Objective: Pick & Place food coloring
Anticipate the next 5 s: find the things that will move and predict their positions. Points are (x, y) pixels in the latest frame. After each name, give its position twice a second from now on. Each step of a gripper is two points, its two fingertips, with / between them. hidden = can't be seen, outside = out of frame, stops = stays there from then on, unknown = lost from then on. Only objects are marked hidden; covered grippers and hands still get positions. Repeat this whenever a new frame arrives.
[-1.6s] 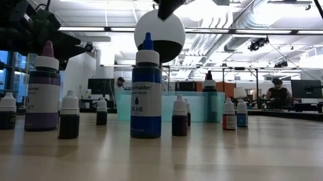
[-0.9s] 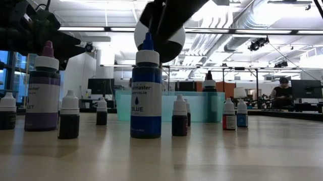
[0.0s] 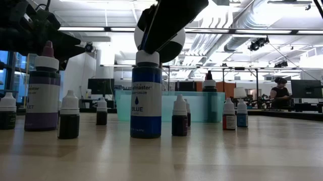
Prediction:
large blue food coloring bottle: (146, 89) (146, 89) (146, 89) (146, 88) (147, 86) (143, 56) (151, 50) (168, 64) (185, 78) (194, 92) (195, 96)
robot's right gripper: (146, 54)/(139, 63) (140, 50)/(137, 61) (150, 74)/(146, 84) (141, 63)/(138, 76) (141, 62)/(139, 72) (138, 39)/(138, 48) (153, 9)/(155, 16) (180, 33)/(183, 37) (187, 60)/(189, 62) (187, 81)/(190, 82) (191, 85)/(194, 87)

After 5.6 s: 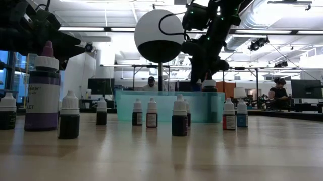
robot's right gripper: (192, 86)/(197, 87) (193, 86)/(198, 87) (193, 92)/(199, 94) (193, 92)/(199, 94) (192, 71)/(200, 75) (181, 16)/(182, 26) outside/(186, 6) outside outside outside outside

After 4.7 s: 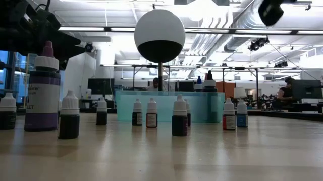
robot's left gripper: (84, 51)/(79, 44) (84, 51)/(79, 44) (84, 51)/(79, 44) (84, 51)/(79, 44) (84, 51)/(79, 44) (84, 52)/(80, 45) (84, 49)/(80, 42) (76, 10)/(71, 1) (84, 2)/outside (77, 20)/(64, 0) (64, 24)/(44, 1)
robot's right gripper: outside (248, 2)/(248, 2) (248, 23)/(248, 23) (253, 59)/(253, 59) (256, 71)/(255, 71) stops

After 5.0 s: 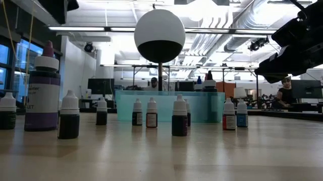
large violet food coloring bottle: (44, 89) (44, 89) (44, 89) (44, 89) (44, 89) (44, 89) (42, 89) (47, 86) (66, 48) (108, 22) (148, 39)
robot's left gripper: (64, 24)/(44, 1) (61, 51)/(38, 38) (63, 58)/(41, 46) (62, 69)/(40, 59) (63, 71)/(40, 62) (60, 80)/(36, 73) (56, 80)/(38, 75) (55, 80)/(41, 75) (71, 44)/(60, 37) (122, 0)/outside (149, 33)/(150, 29)

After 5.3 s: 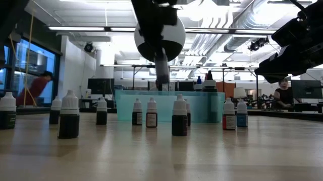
large blue food coloring bottle: (199, 100) (199, 100) (199, 100) (197, 100) (187, 106) (174, 114) stops
large violet food coloring bottle: (161, 64) (172, 79) (183, 91) (191, 94) (193, 98) (196, 100) (198, 100) stops
robot's left gripper: (162, 60)/(162, 58) (174, 81)/(175, 81) (180, 80)/(184, 79) (189, 77)/(194, 74) (190, 89)/(194, 88) (191, 91)/(195, 91) (191, 92)/(195, 92) (194, 85)/(201, 84) (184, 78)/(189, 76) (156, 94)/(158, 92) (154, 106)/(154, 107)

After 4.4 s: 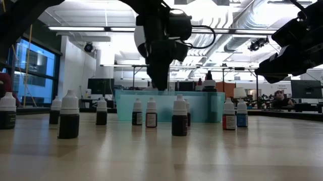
large blue food coloring bottle: (173, 114) (173, 114) (173, 114) (173, 114) (171, 114) (171, 114) (170, 102) (170, 88) (164, 75) (157, 63) (156, 76)
robot's left gripper: (161, 92)/(164, 89) (153, 105)/(153, 105) (158, 107)/(158, 107) (155, 111)/(155, 111) (147, 120)/(146, 121) (150, 119)/(150, 119) (146, 117)/(145, 117) (148, 93)/(148, 93) (132, 91)/(131, 91) (132, 65)/(131, 65) (131, 82)/(131, 82)

